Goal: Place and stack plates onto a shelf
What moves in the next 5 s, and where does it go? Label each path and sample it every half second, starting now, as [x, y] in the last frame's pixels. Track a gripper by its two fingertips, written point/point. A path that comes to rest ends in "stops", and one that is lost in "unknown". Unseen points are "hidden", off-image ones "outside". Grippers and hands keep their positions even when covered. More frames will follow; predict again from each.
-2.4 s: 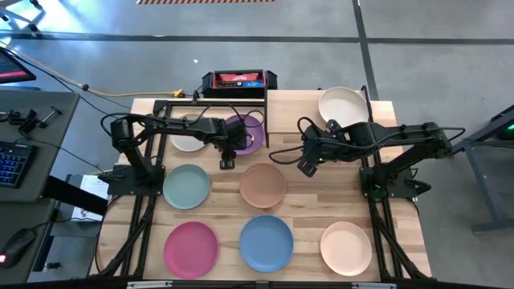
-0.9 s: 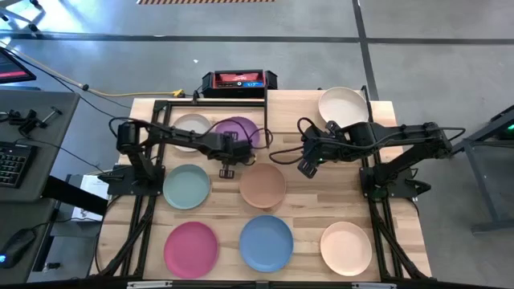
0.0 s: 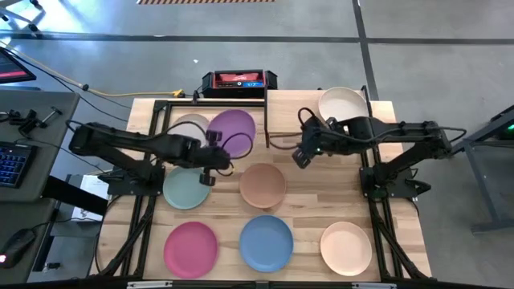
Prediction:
purple plate: [232, 133] [238, 138] [250, 144] [254, 149] [255, 149] [255, 148] [255, 148] [263, 145] [288, 129] [319, 109] [338, 99]
robot's left gripper: [224, 157]/[224, 157] [223, 158]/[223, 158] [230, 162]/[230, 162] [235, 164]/[235, 164] [235, 163]/[235, 163] [235, 163]/[235, 163] [236, 163]/[235, 164] [233, 154]/[231, 160] [226, 148]/[225, 154] [224, 147]/[223, 153] [223, 136]/[223, 143]
robot's right gripper: [298, 143]/[304, 137] [284, 131]/[290, 128] [280, 127]/[285, 124] [277, 137]/[282, 134] [276, 143]/[281, 140] [277, 142]/[278, 142] [278, 142]/[278, 142] [286, 138]/[286, 138] [312, 125]/[312, 125] [345, 108]/[345, 108] [364, 101]/[364, 101]

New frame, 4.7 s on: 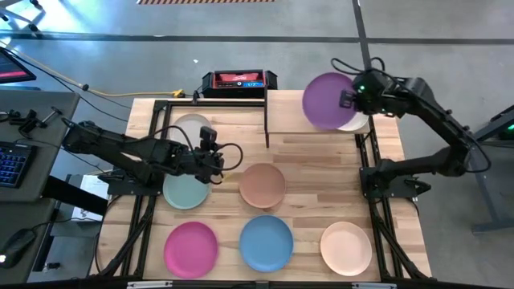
purple plate: [331, 101] [342, 97] [343, 99] [342, 99] [344, 98] [338, 101] [339, 101] [342, 101] [341, 104] [340, 109] [340, 110]
robot's left gripper: [223, 145]/[223, 151] [221, 131]/[222, 137] [219, 125]/[220, 132] [219, 126]/[220, 132] [219, 126]/[220, 132] [219, 126]/[220, 132] [219, 126]/[219, 132] [219, 126]/[219, 132] [219, 126]/[219, 132] [219, 126]/[219, 132] [218, 130]/[218, 136]
robot's right gripper: [356, 104]/[356, 104] [366, 100]/[366, 100] [366, 102]/[366, 102] [365, 102]/[365, 102] [369, 100]/[369, 100] [361, 104]/[361, 104] [365, 102]/[365, 102] [368, 102]/[368, 102] [365, 103]/[366, 103] [364, 103]/[367, 104] [346, 117]/[349, 118]

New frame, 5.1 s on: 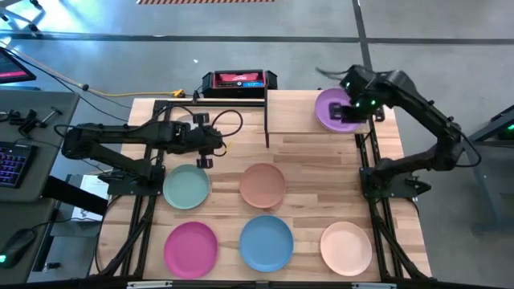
blue plate: [267, 243] [267, 243] [267, 243] [267, 243] [267, 243] [266, 243] [265, 244] [268, 245] [274, 245] [277, 244] [279, 243]
robot's left gripper: [216, 136]/[216, 142] [207, 157]/[208, 163] [206, 175]/[207, 182] [203, 187]/[204, 193] stops
robot's right gripper: [341, 123]/[344, 123] [323, 155]/[326, 154] [305, 196]/[308, 194] [287, 214]/[290, 212] [285, 219]/[288, 217] [285, 228]/[287, 226] [287, 231]/[289, 229] [287, 233]/[289, 232] [295, 233]/[295, 233] [304, 222]/[304, 222] [293, 220]/[296, 218]

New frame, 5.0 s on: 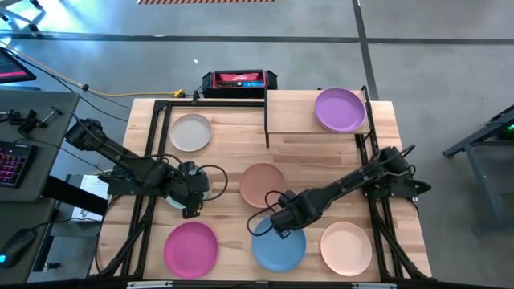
blue plate: [279, 243] [279, 243] [278, 243] [277, 243] [279, 242] [282, 235] [287, 211] [293, 178] [315, 134] [337, 105] [346, 99]
robot's left gripper: [203, 188]/[203, 195] [203, 188]/[203, 195] [202, 189]/[203, 195] [202, 189]/[203, 195] [203, 189]/[203, 195] [203, 189]/[203, 195] [203, 189]/[203, 195] [203, 188]/[203, 195] [204, 183]/[205, 190] [208, 166]/[209, 172] [212, 151]/[213, 157]
robot's right gripper: [293, 220]/[296, 218] [292, 223]/[297, 219] [292, 226]/[297, 221] [297, 227]/[298, 226] [299, 226]/[299, 226] [303, 219]/[303, 219] [307, 208]/[307, 208] [317, 173]/[317, 173] [342, 134]/[342, 134] [367, 112]/[367, 112] [374, 110]/[374, 110]

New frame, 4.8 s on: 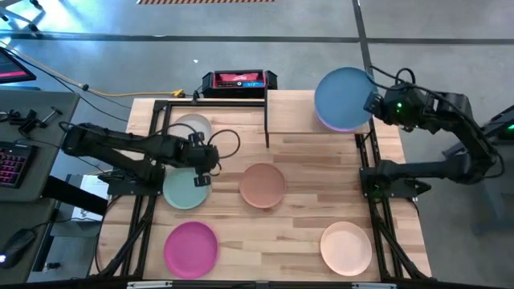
blue plate: [346, 99] [346, 100] [341, 104] [338, 104] [339, 102] [339, 104] [337, 108] stops
robot's left gripper: [211, 156]/[212, 162] [211, 148]/[213, 154] [211, 145]/[212, 152] [212, 145]/[213, 151] [211, 141]/[213, 147] [210, 139]/[212, 145] [211, 139]/[213, 145] [210, 138]/[212, 144] [202, 149]/[204, 155] [200, 170]/[201, 176] [199, 198]/[198, 204]
robot's right gripper: [372, 109]/[372, 109] [374, 110]/[374, 110] [366, 109]/[366, 109] [364, 107]/[364, 107] [366, 105]/[366, 105] [365, 105]/[365, 105] [364, 103]/[369, 104] [352, 110]/[356, 110] [335, 125]/[340, 124] [321, 141]/[326, 140] [319, 155]/[324, 154]

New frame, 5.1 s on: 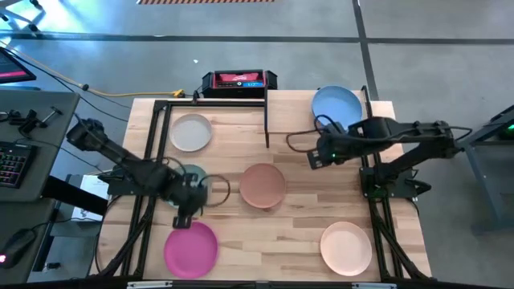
magenta plate: [191, 250] [191, 250] [191, 250] [193, 250] [196, 249] [199, 247] [209, 226] [221, 196] [230, 168] [232, 153] [235, 150]
robot's left gripper: [198, 204]/[197, 211] [196, 217]/[195, 224] [198, 221]/[197, 228] [198, 221]/[197, 227] [198, 224]/[198, 225] [201, 222]/[201, 222] [206, 198]/[206, 198] [213, 169]/[213, 169] [220, 142]/[220, 142] [221, 128]/[221, 128] [225, 126]/[225, 126]
robot's right gripper: [318, 158]/[323, 157] [309, 175]/[313, 173] [304, 179]/[309, 177] [304, 179]/[308, 177] [303, 178]/[308, 176] [303, 179]/[309, 176] [300, 176]/[309, 171] [279, 164]/[286, 157] [260, 155]/[266, 148] [256, 148]/[263, 141] [256, 144]/[261, 140]

